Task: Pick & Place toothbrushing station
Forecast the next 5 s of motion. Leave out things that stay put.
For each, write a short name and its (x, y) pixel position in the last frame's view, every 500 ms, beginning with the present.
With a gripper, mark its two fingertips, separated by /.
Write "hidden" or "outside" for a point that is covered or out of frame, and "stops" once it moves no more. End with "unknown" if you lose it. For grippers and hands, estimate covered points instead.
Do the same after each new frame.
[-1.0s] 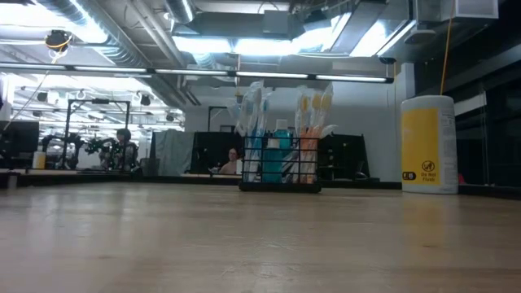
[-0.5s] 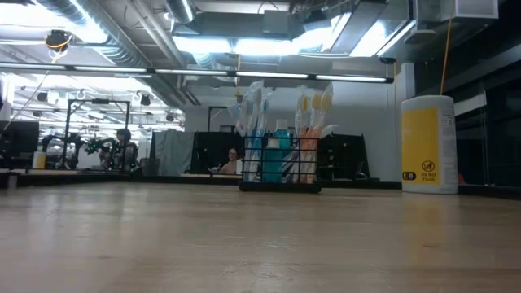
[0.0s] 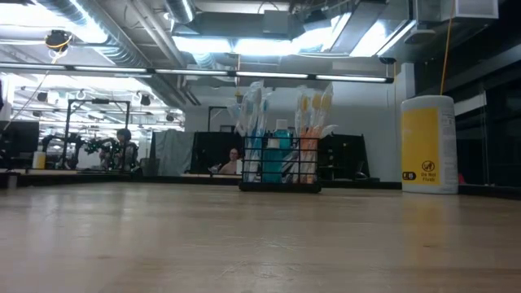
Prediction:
plastic-wrapped toothbrush: hidden hidden (303, 46) (307, 87) (307, 108) (304, 123) (302, 134) stops
robot's left gripper: outside outside outside outside outside outside outside outside outside (204, 4)/outside (193, 41)/(195, 32)
robot's right gripper: outside outside (300, 2)/(301, 3) (309, 62)/(310, 62) (303, 87)/(304, 88) (296, 108)/(297, 108) (297, 112)/(301, 114) (291, 100)/(303, 106) (304, 27)/(308, 43) (353, 28)/(350, 46) (377, 96)/(375, 104)

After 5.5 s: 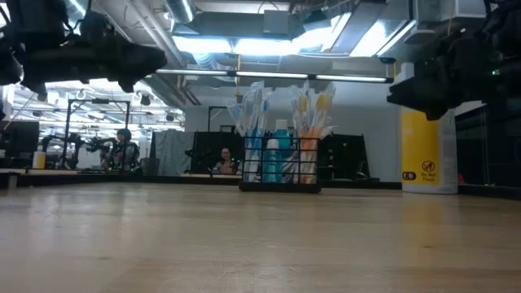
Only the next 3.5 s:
robot's left gripper: (169, 62)/(168, 56) (168, 76)/(167, 71) (158, 66)/(154, 60) (143, 72)/(141, 66) (144, 78)/(144, 72) stops
robot's right gripper: (388, 94)/(385, 103) (400, 77)/(396, 86) (402, 79)/(396, 87) (405, 91)/(401, 97) (402, 74)/(398, 84) stops

